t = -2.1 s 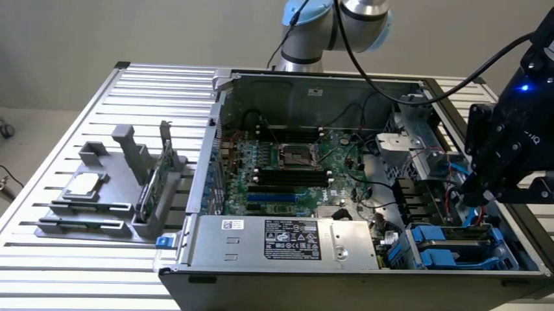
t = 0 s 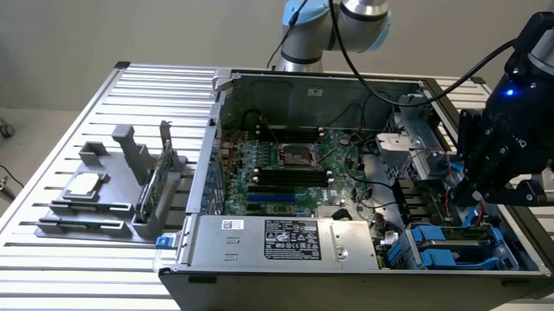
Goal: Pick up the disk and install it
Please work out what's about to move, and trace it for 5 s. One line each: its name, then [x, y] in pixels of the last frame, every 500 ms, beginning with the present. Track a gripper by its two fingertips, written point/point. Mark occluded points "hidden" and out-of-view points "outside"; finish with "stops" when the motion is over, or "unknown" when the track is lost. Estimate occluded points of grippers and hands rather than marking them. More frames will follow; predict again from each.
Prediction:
gripper: [464, 206]/[461, 201] [463, 211]/[461, 206] [464, 218]/[462, 213] [464, 224]/[461, 219] [462, 227]/[459, 222] [460, 229]/[458, 224] stops

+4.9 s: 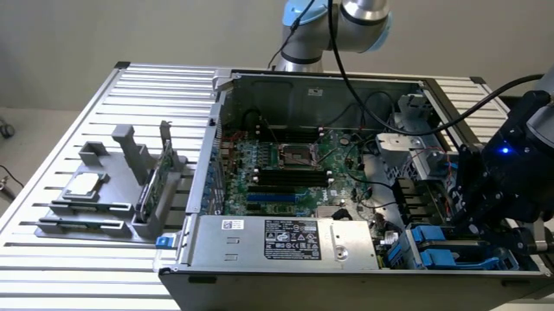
gripper: [461, 233]/[459, 228] [461, 232]/[459, 227] [462, 232]/[460, 227] [462, 232]/[459, 227] [462, 233]/[460, 228] [462, 234]/[460, 229] [462, 235]/[459, 229] [461, 235]/[459, 230] [468, 236]/[461, 220] [458, 232]/[452, 215] [447, 229]/[441, 213]

